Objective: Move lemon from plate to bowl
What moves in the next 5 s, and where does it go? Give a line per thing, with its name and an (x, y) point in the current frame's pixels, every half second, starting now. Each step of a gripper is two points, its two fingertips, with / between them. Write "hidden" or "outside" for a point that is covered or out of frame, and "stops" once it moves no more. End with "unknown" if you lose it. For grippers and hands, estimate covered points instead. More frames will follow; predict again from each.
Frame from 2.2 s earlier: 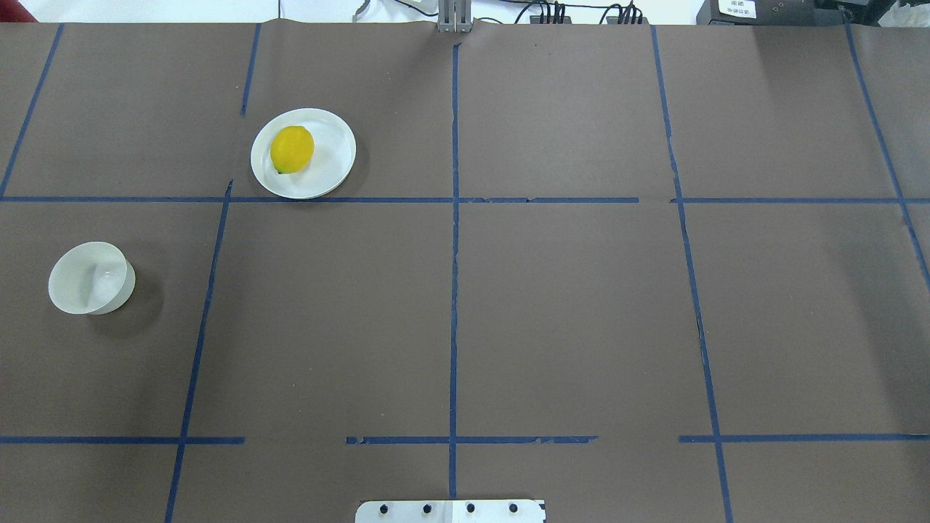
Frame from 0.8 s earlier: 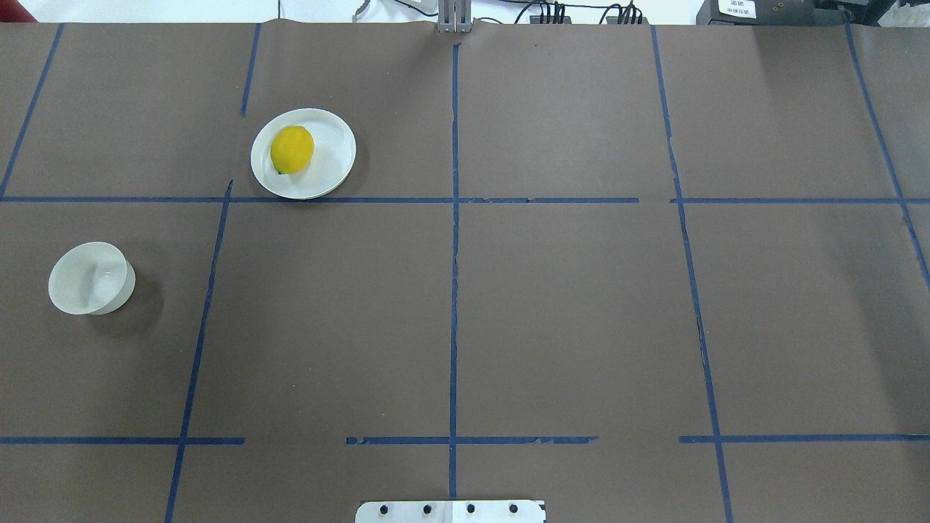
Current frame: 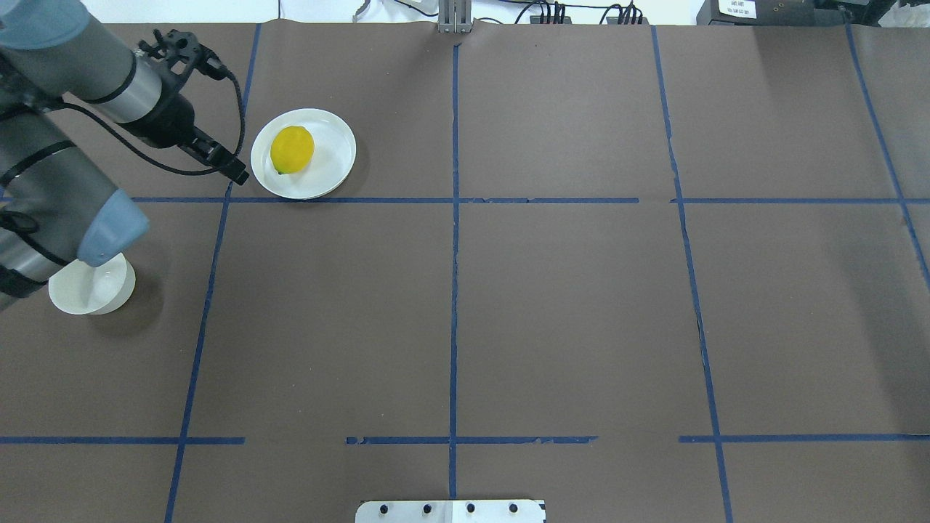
yellow lemon: (292, 150) (292, 150) (292, 150) (292, 150) (292, 150) (293, 150) (292, 150) (249, 152) (185, 166) (63, 259) (75, 272)
robot's left gripper: (219, 148)/(258, 174) (257, 132)/(293, 157) (265, 130)/(301, 153) (277, 138)/(313, 161) (282, 153)/(316, 176) (285, 148)/(318, 171) (285, 144)/(316, 166) (276, 129)/(303, 147) (140, 184)/(172, 204) (55, 253)/(90, 270) (68, 268)/(102, 282)

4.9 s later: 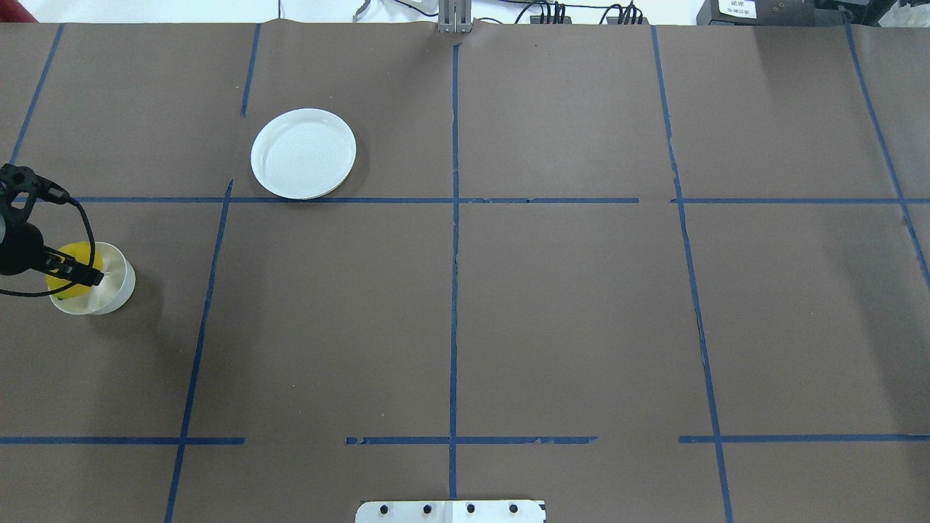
yellow lemon: (74, 270) (80, 278) (87, 288) (89, 289) stops
robot's left gripper: (66, 265)/(100, 279) (77, 282)/(109, 296) (82, 285)/(113, 299) (80, 284)/(112, 299) (69, 282)/(107, 300) (33, 272)/(71, 289) outside outside outside outside outside

